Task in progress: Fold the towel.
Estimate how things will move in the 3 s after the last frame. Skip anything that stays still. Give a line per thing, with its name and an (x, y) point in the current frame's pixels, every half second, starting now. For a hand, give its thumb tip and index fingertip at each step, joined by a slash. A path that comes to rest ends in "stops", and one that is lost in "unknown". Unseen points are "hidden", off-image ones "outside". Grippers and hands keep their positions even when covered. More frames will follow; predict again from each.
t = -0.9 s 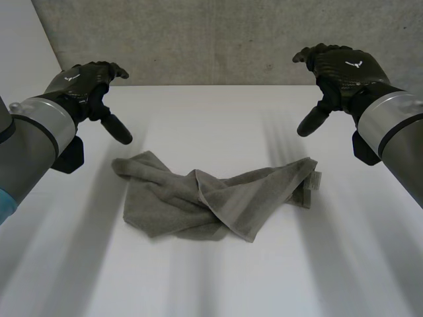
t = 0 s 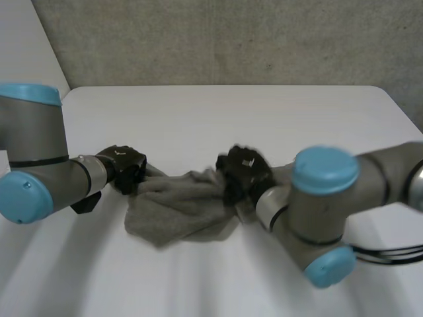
gray towel: (211, 201) (221, 209) (217, 214) (213, 217) (214, 215) (227, 203) (223, 163)
left hand: (135, 189)/(143, 176) (165, 225)/(174, 204) (155, 230)/(165, 194) (151, 262)/(162, 223) (149, 265)/(162, 219) (143, 265)/(153, 234) (126, 156)/(131, 144)
right hand: (227, 203)/(219, 171) (290, 194)/(259, 145) (279, 196)/(250, 141) (265, 196)/(246, 155) (278, 172)/(266, 152) (301, 165)/(288, 146) (296, 118)/(283, 101)

